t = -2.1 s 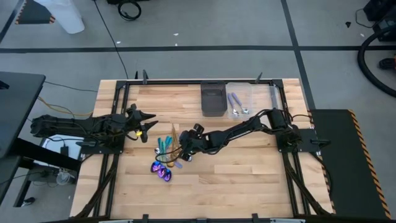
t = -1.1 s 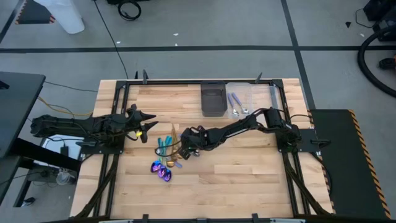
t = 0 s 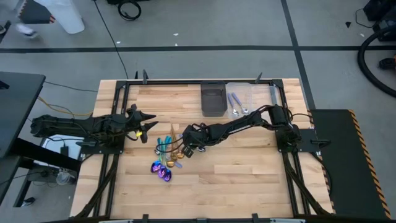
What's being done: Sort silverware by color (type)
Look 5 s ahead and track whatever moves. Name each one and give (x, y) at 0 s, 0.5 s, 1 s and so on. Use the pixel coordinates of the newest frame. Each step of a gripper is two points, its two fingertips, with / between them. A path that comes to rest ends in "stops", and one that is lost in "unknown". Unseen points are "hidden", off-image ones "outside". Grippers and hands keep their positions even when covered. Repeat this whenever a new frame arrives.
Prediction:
silver spoon with lavender handle: (192, 142) (193, 134) (194, 125) (198, 116) (204, 108) (212, 100) (222, 91) (230, 87) (233, 86) (241, 85) (244, 85)
robot's right gripper: (188, 141)/(189, 140) (186, 134)/(188, 132) (187, 124)/(188, 122) (191, 114)/(193, 111) (197, 105)/(199, 103) (206, 98)/(207, 95) (216, 90)/(218, 88) (224, 84)/(226, 82) (226, 83)/(228, 81) (237, 82)/(239, 81) (239, 84)/(241, 82)

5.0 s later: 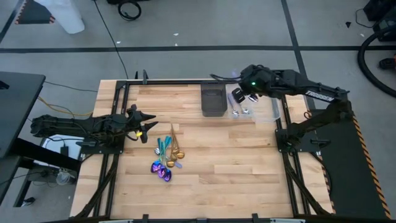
silver spoon with lavender handle: (244, 85) (241, 88) (240, 90) (237, 94) (236, 98) (237, 100) stops
robot's right gripper: (239, 84)/(241, 82) (237, 87)/(239, 86) (239, 87)/(241, 85) (240, 89)/(241, 87) (242, 95)/(243, 93) (239, 96)/(240, 94) (239, 99)/(240, 97) (237, 101)/(239, 99) (235, 104)/(238, 102) (235, 105)/(238, 102) (234, 101)/(237, 98)

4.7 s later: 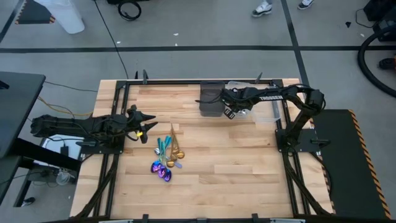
robot's right gripper: (235, 105)/(238, 102) (232, 98)/(235, 95) (225, 91)/(229, 87) (216, 89)/(219, 85) (201, 93)/(204, 89) (192, 100)/(195, 96) (185, 107)/(187, 103) (178, 115)/(180, 110) (176, 124)/(177, 118) (170, 136)/(172, 130) (169, 140)/(171, 135)

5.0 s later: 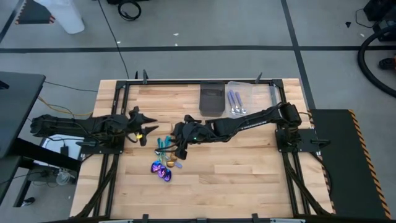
robot's left gripper: (157, 121)/(159, 127) (160, 134)/(161, 139) (168, 142)/(167, 148) (172, 144)/(170, 149) (173, 147)/(170, 152) (171, 148)/(169, 151) (170, 150)/(170, 150) (170, 148)/(170, 148) stops
robot's right gripper: (169, 140)/(171, 135) (177, 141)/(179, 136) (191, 137)/(192, 132) (201, 139)/(202, 133) (208, 139)/(209, 133) (207, 140)/(208, 135) (206, 141)/(207, 135) stops

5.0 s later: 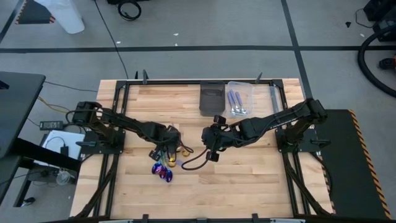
gold spoon: (176, 139) (175, 136) (174, 133) (181, 131) (184, 131) (185, 130) (187, 130) (188, 130) (189, 126) (189, 122) (190, 112)
robot's left gripper: (169, 146)/(168, 146) (170, 141)/(169, 141) (176, 141)/(176, 141) (187, 135)/(186, 136) (191, 129)/(191, 130) (191, 128)/(191, 129) (190, 128)/(190, 129) (185, 119)/(185, 127) (176, 122)/(176, 130) (174, 129)/(173, 137) (172, 128)/(172, 134)
robot's right gripper: (203, 141)/(204, 135) (203, 138)/(205, 133) (203, 136)/(205, 130) (199, 134)/(200, 128) (195, 132)/(197, 126) (188, 129)/(190, 121) (187, 128)/(187, 127) (187, 129)/(187, 128) (189, 126)/(189, 125) (190, 123)/(190, 122) (191, 113)/(191, 112)

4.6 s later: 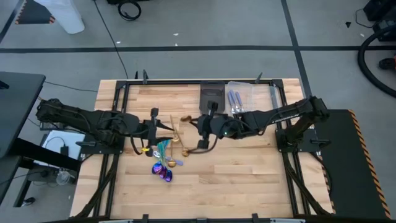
gold spoon: (189, 121) (190, 110) (191, 99) (195, 92) (201, 88) (206, 90) (209, 94) (211, 96) (211, 98) stops
robot's left gripper: (174, 130)/(173, 137) (171, 128)/(171, 135) (168, 129)/(169, 135) stops
robot's right gripper: (190, 121)/(190, 120) (192, 111)/(192, 110) (192, 103)/(192, 102) (195, 98)/(196, 97) (205, 93)/(206, 93) (211, 96)/(212, 95) (213, 101)/(213, 100) (214, 104)/(214, 104) (214, 105)/(216, 104) (212, 103)/(215, 102) (196, 102)/(198, 100)

